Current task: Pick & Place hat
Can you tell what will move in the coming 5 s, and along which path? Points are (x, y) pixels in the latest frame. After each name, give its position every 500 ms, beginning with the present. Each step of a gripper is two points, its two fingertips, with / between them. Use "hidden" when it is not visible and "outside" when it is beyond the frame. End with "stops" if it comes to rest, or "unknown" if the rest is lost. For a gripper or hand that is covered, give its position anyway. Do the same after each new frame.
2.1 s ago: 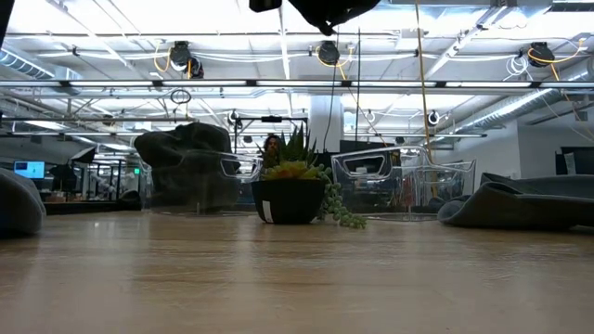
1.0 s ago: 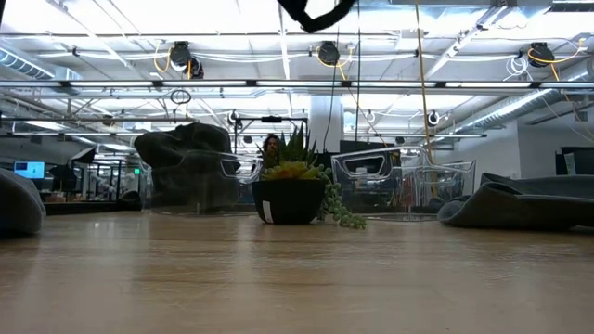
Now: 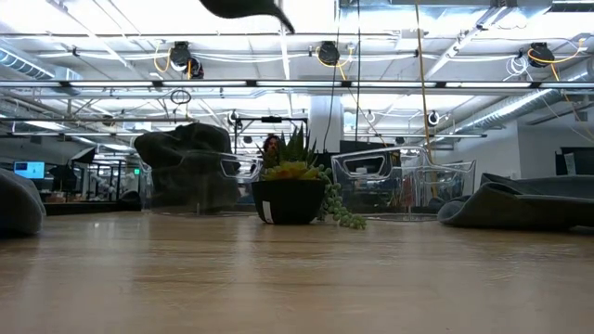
black baseball cap: (243, 0) (214, 29) (194, 62) (205, 109) (209, 135) (202, 160) (204, 158) (204, 158) (204, 159) (200, 165) (195, 172)
robot's left gripper: outside outside (212, 29)/(213, 29) (224, 69)/(224, 69) (223, 96)/(224, 96) (199, 129)/(200, 128) (205, 101)/(213, 98) (233, 91)/(239, 85) (238, 119)/(239, 118) (196, 148)/(196, 148) (187, 162)/(187, 162)

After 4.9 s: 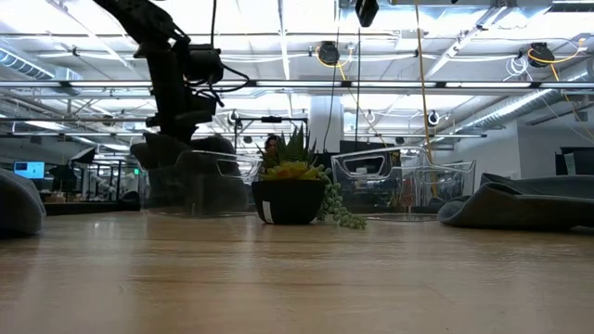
robot's left gripper: (186, 164)/(186, 164) (212, 112)/(215, 110) (215, 39)/(216, 33) outside outside outside outside outside outside outside outside

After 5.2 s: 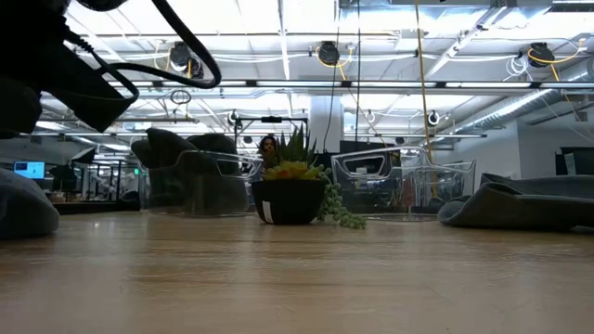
gray baseball cap: (17, 205) (39, 167) (72, 91) (179, 35) (220, 13) (232, 11) (252, 20) (258, 11) (276, 14) (294, 17) (299, 19)
robot's left gripper: outside outside (125, 37)/(125, 37) outside outside outside outside outside outside outside outside
robot's right gripper: outside outside outside outside outside outside outside outside/(350, 6) outside/(346, 4) outside outside

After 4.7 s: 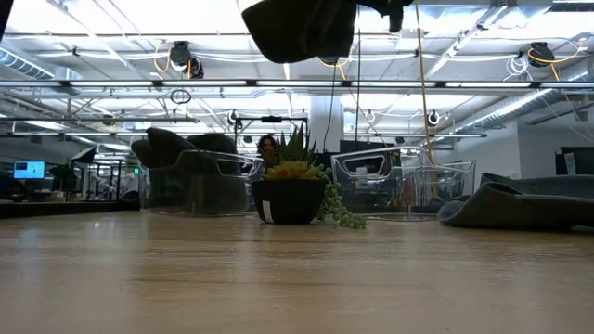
gray baseball cap: (301, 19) (306, 16) (355, 15) (414, 23) (412, 33) (422, 31) (429, 58) (429, 87) (426, 115) (433, 139) (432, 156)
robot's right gripper: outside/(339, 1) outside outside outside outside outside (419, 8)/(419, 8) (416, 43)/(416, 43) (411, 71)/(411, 71) (419, 102)/(419, 102) (423, 127)/(423, 127)

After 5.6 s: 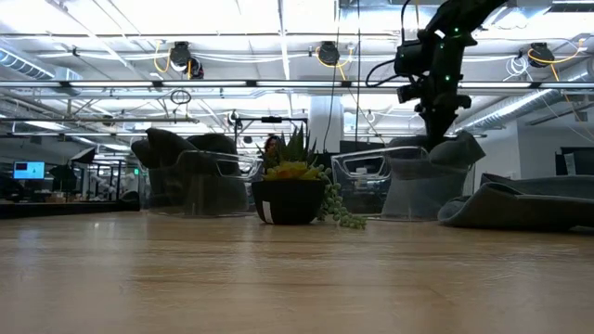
robot's right gripper: (429, 151)/(429, 151) (431, 134)/(429, 133) (430, 117)/(432, 114) (404, 60)/(419, 64) (396, 23)/(410, 31) outside outside (450, 1)/(464, 26) (492, 63)/(501, 74) (530, 149)/(534, 144) (569, 213)/(568, 196)

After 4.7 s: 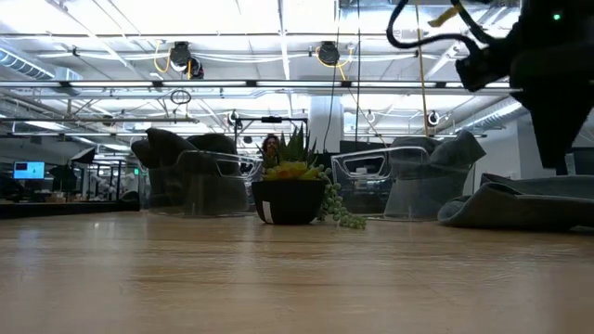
dark gray baseball cap: (527, 202) (527, 204) (528, 198) (512, 149) (451, 79) (360, 50) (299, 20) (261, 2) hidden hidden hidden
robot's right gripper: (544, 176)/(547, 166) (577, 234)/(574, 215) (589, 230)/(588, 229) (570, 136)/(570, 136) (511, 48)/(511, 48) (408, 34)/(408, 34) outside outside outside outside outside

